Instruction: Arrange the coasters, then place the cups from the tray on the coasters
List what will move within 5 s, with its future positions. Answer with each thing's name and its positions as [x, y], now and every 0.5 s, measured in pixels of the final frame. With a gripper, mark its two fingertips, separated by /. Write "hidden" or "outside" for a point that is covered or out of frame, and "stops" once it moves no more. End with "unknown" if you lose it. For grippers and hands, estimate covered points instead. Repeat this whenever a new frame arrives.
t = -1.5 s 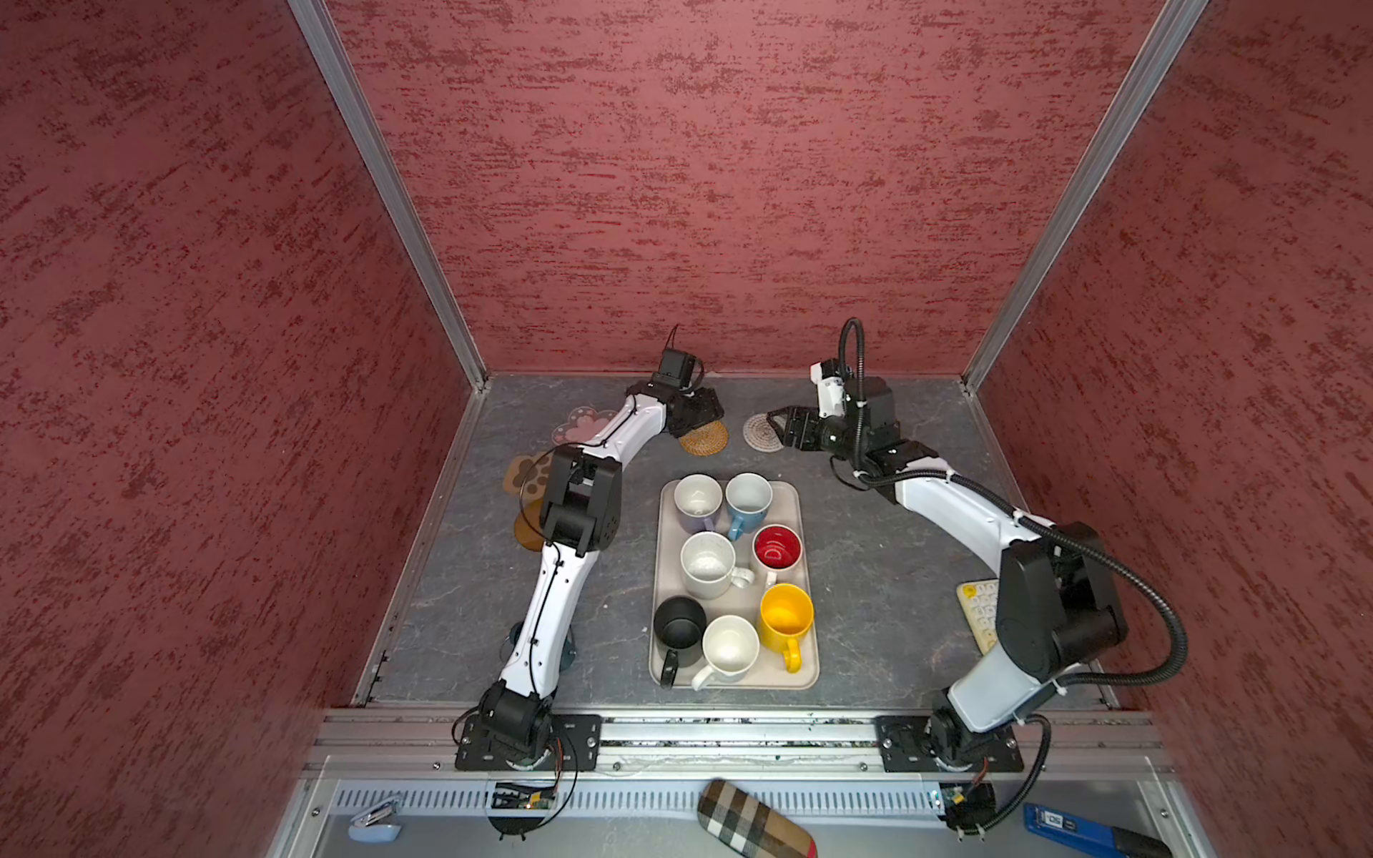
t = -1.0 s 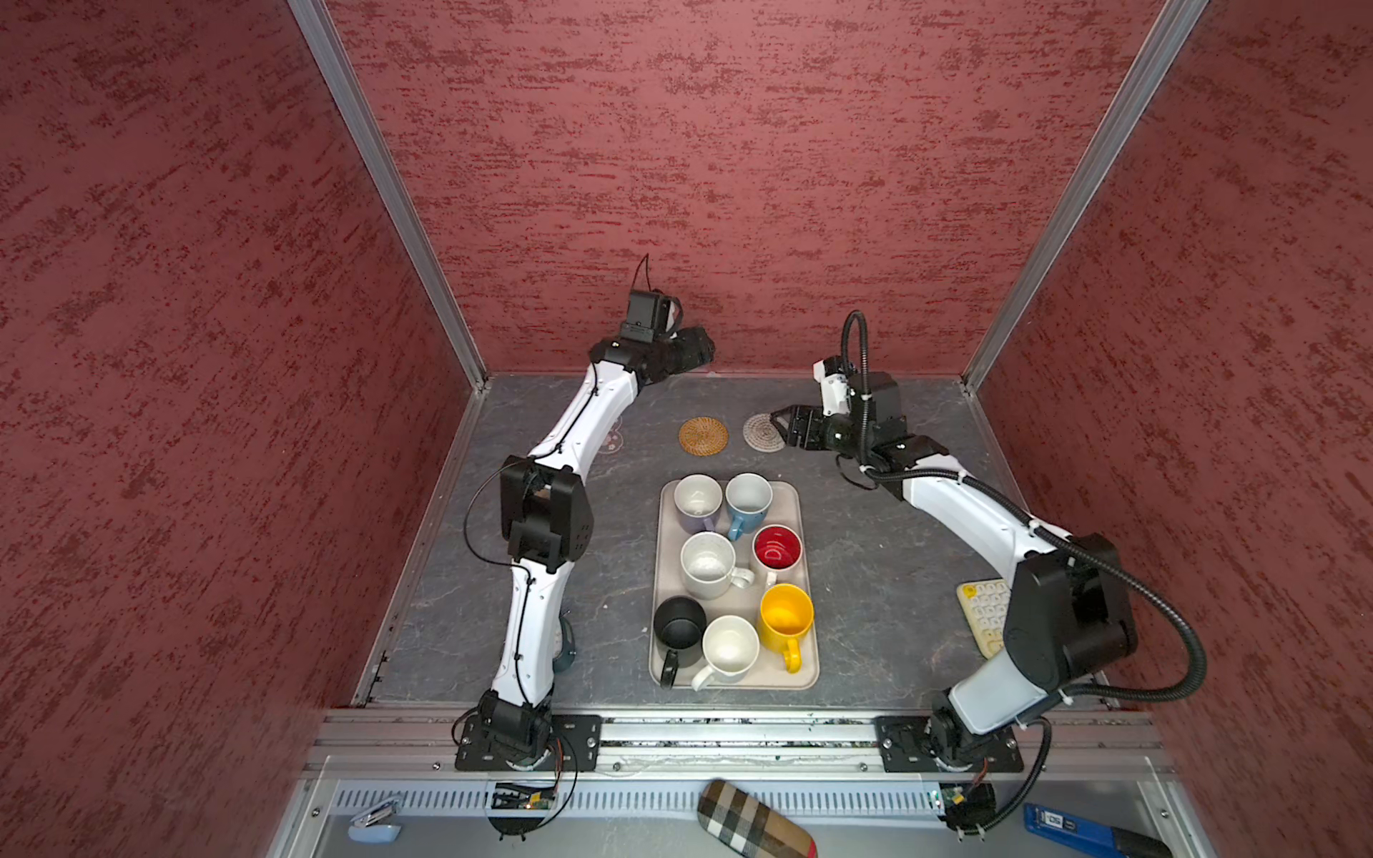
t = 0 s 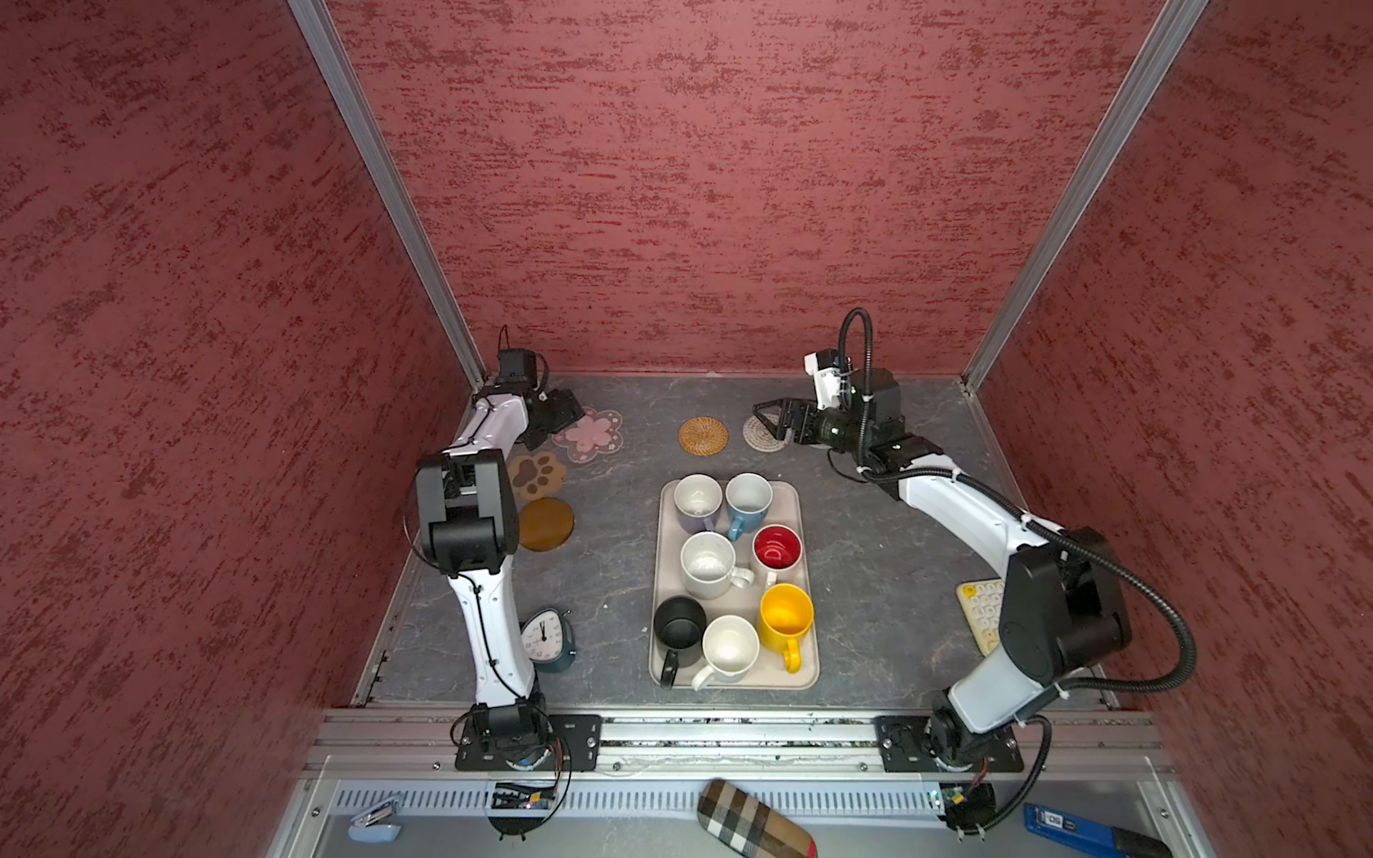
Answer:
pink flower coaster: [590, 435] [590, 435] [590, 435] [592, 435] [594, 435] [594, 435] [592, 435] [594, 435] [611, 435] [629, 434] [634, 433]
robot's left gripper: [548, 433]/[581, 412] [545, 433]/[578, 419] [551, 434]/[582, 420] [552, 437]/[583, 424] [572, 426]/[603, 417] [557, 432]/[593, 419] [549, 426]/[585, 413] [556, 433]/[590, 421] [575, 432]/[610, 424] [592, 435]/[627, 431] [608, 438]/[643, 439]

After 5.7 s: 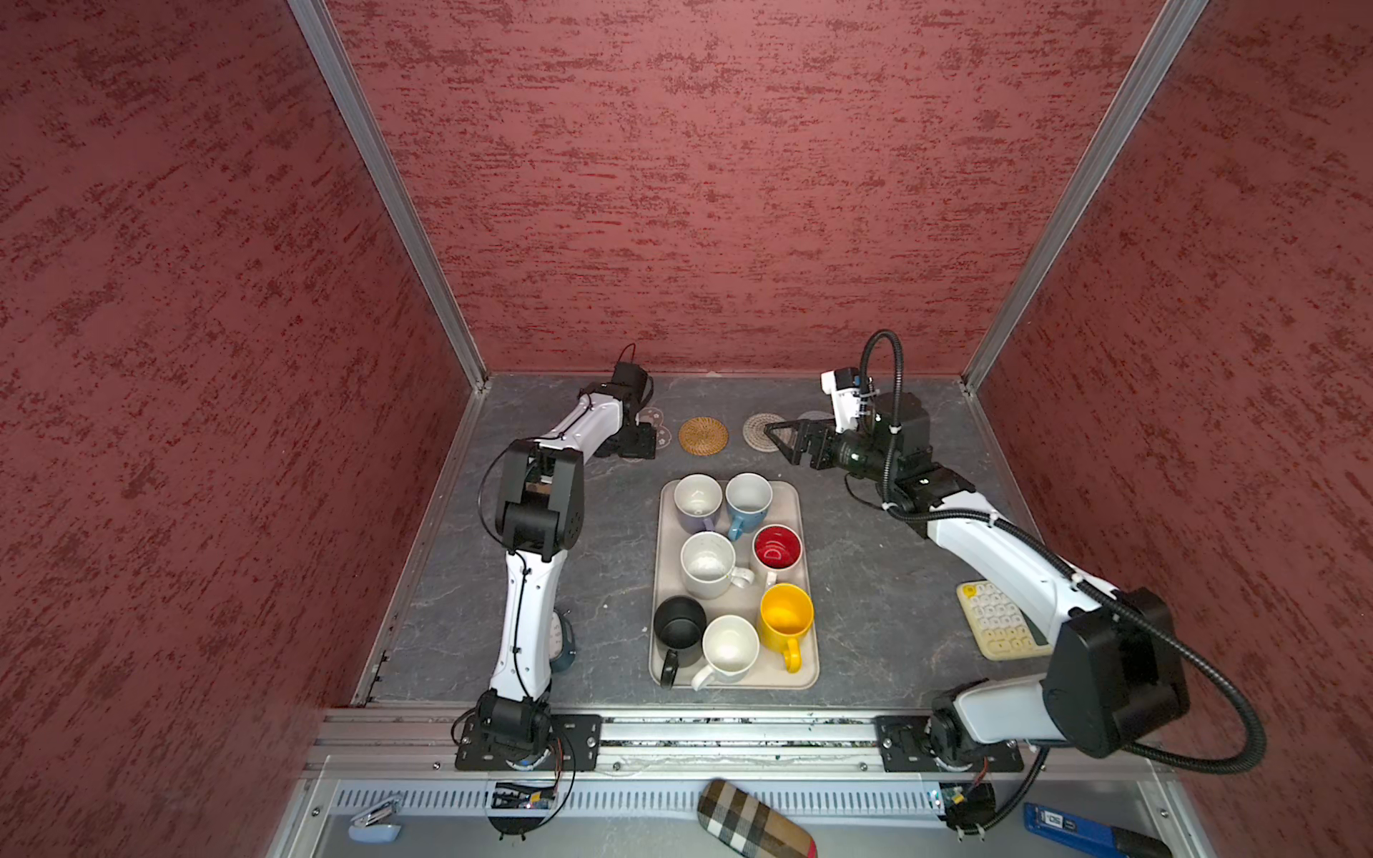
robot's left gripper: [612, 452]/[647, 454] [596, 400]/[635, 395] [610, 418]/[644, 410] [619, 424]/[650, 417] [614, 431]/[648, 423] [604, 403]/[636, 393] [613, 419]/[643, 409] [627, 427]/[656, 419] [629, 429]/[661, 418] [578, 402]/[620, 383] [505, 478]/[538, 451]
robot's right gripper: [765, 429]/[798, 426] [762, 433]/[795, 431] [759, 436]/[792, 436] [760, 435]/[792, 435] [765, 428]/[797, 426] [762, 431]/[795, 430] [761, 432]/[793, 431] [764, 428]/[796, 426] [764, 431]/[796, 429] [753, 424]/[786, 425] [734, 426]/[765, 425]

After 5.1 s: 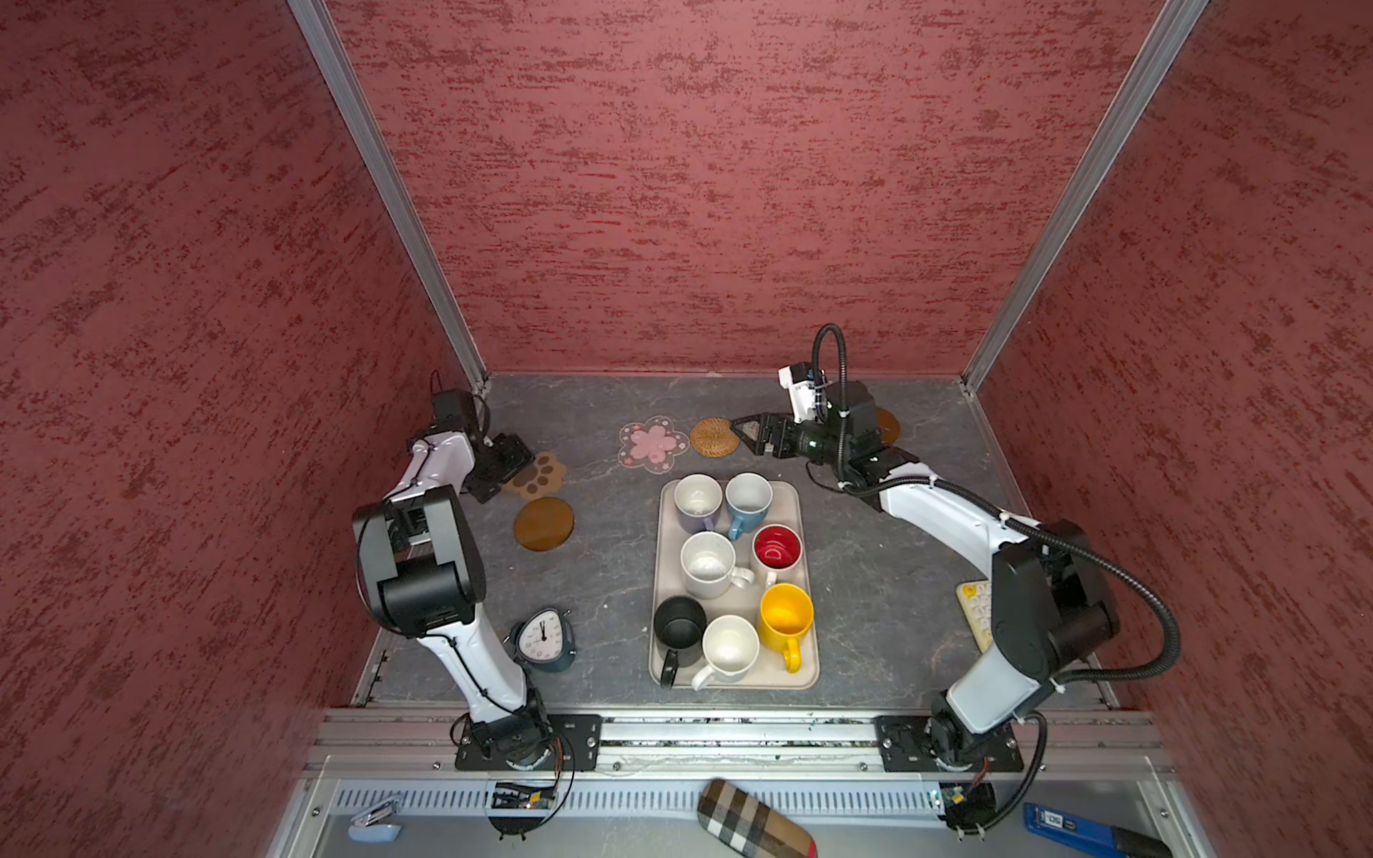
robot's left gripper: [502, 486]/[532, 461] [502, 492]/[526, 471] [505, 501]/[526, 482] [515, 482]/[534, 466] [537, 466]/[557, 451] [503, 485]/[529, 461] [512, 486]/[531, 469] [516, 484]/[540, 463] [517, 486]/[535, 470] [509, 492]/[537, 467] [517, 503]/[537, 484]

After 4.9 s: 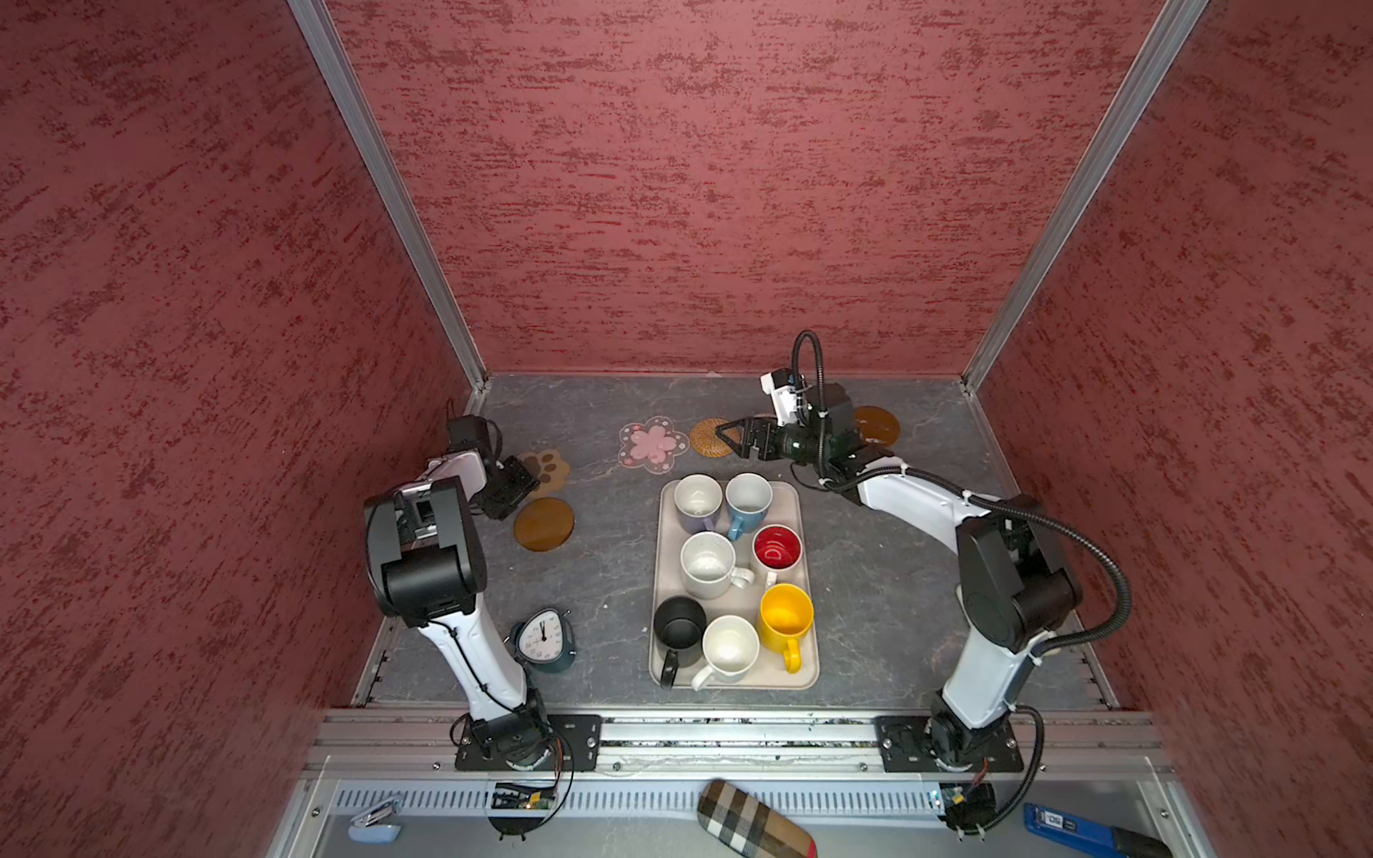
paw print coaster: [543, 472] [543, 472] [548, 468] [570, 460] stops
robot's left gripper: [518, 504]/[537, 485] [517, 495]/[535, 477] [521, 477]/[537, 461] [549, 464]/[564, 451] [553, 456]/[573, 437] [529, 442]/[567, 412] [526, 505]/[569, 478] [547, 564]/[585, 540] [552, 571]/[585, 547] [546, 574]/[574, 551] [540, 550]/[567, 529]
robot's right gripper: [717, 430]/[747, 428] [717, 433]/[748, 432] [718, 434]/[748, 431] [719, 434]/[749, 431] [722, 432]/[753, 429] [735, 429]/[769, 425] [758, 451]/[797, 449] [766, 446]/[805, 449] stops

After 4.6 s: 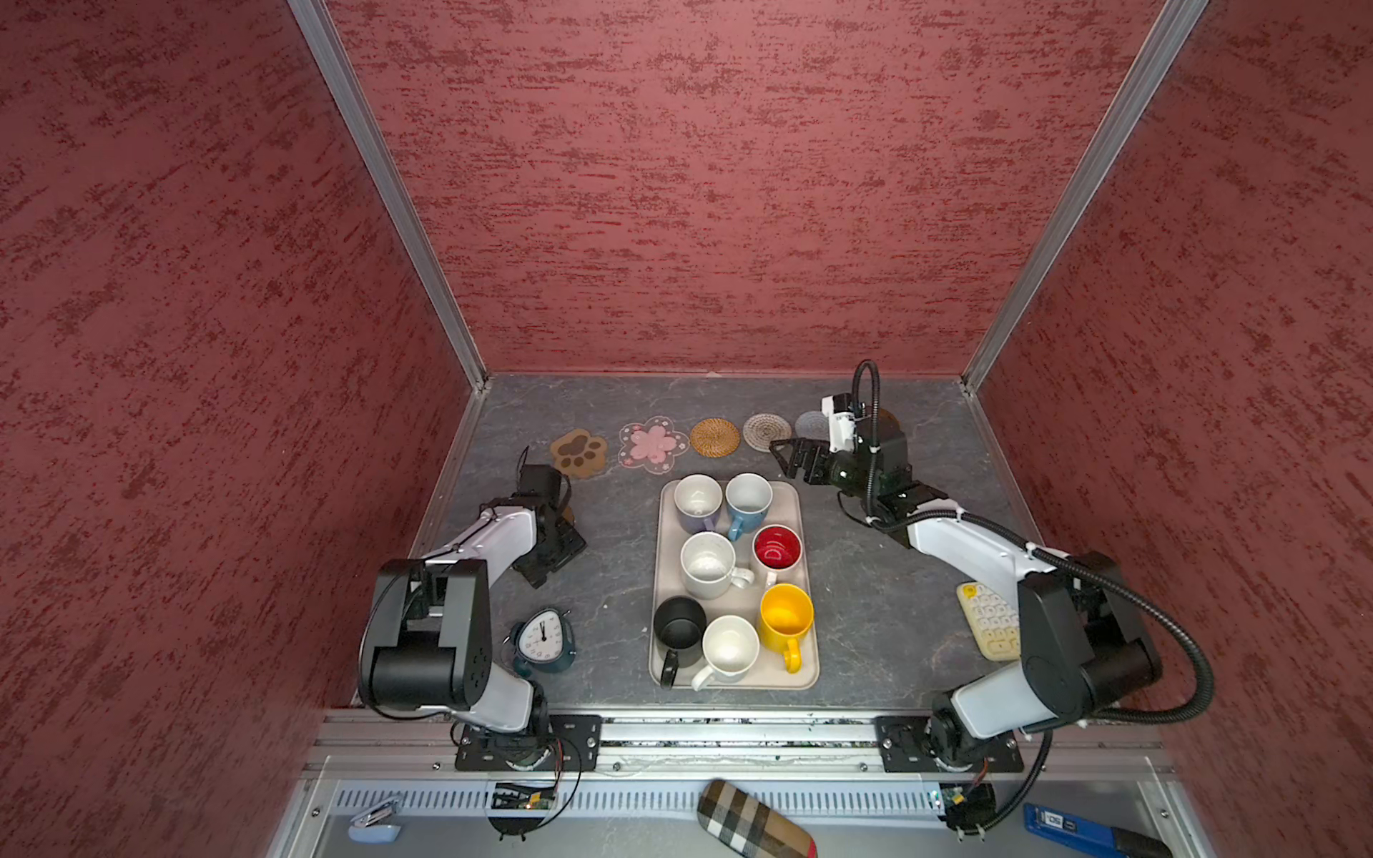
round brown wooden coaster: [545, 521] hidden hidden hidden hidden [523, 457] stops
robot's left gripper: [545, 575]/[573, 552] [538, 545]/[564, 525] [528, 511]/[554, 495] [521, 488]/[546, 474] [519, 483]/[549, 465] [522, 425]/[565, 402] [613, 472]/[655, 462] [627, 507]/[676, 497] [631, 501]/[679, 491] stops
robot's right gripper: [772, 444]/[809, 447] [773, 443]/[809, 446] [771, 448]/[807, 451] [770, 447]/[807, 451] [770, 446]/[806, 449] [780, 432]/[815, 434] [777, 468]/[816, 469] [744, 508]/[786, 506] [736, 520]/[780, 518] [730, 512]/[774, 511] [733, 508]/[775, 505]

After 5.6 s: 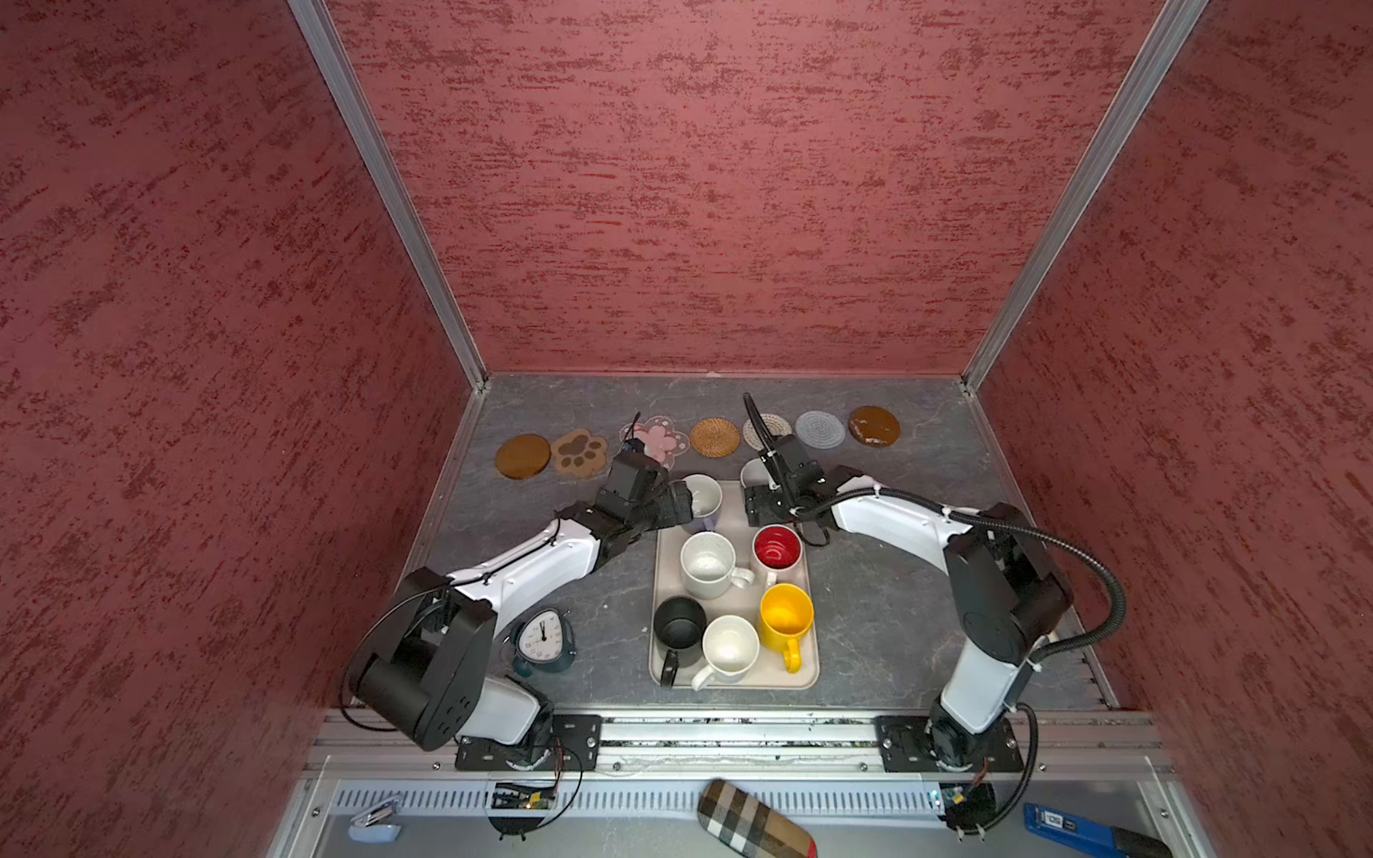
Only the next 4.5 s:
light blue cup: [762, 485] [765, 482] [768, 480] [771, 475] [781, 444] [814, 414] [849, 401] [875, 396] [882, 402] [880, 406]
robot's left gripper: [643, 506]/[691, 497] [644, 505]/[692, 498] [643, 497]/[692, 489] [628, 494]/[678, 485] [603, 475]/[659, 465] [615, 468]/[668, 459] [641, 455]/[692, 450] [657, 454]/[706, 452] stops
robot's right gripper: [749, 508]/[787, 503] [759, 507]/[782, 504] [767, 506]/[775, 505] [772, 505]/[779, 504] [773, 480]/[781, 479] [816, 442]/[823, 442] [839, 416]/[846, 417] [869, 417]/[877, 418] [879, 418]/[886, 419] [878, 427]/[885, 428]

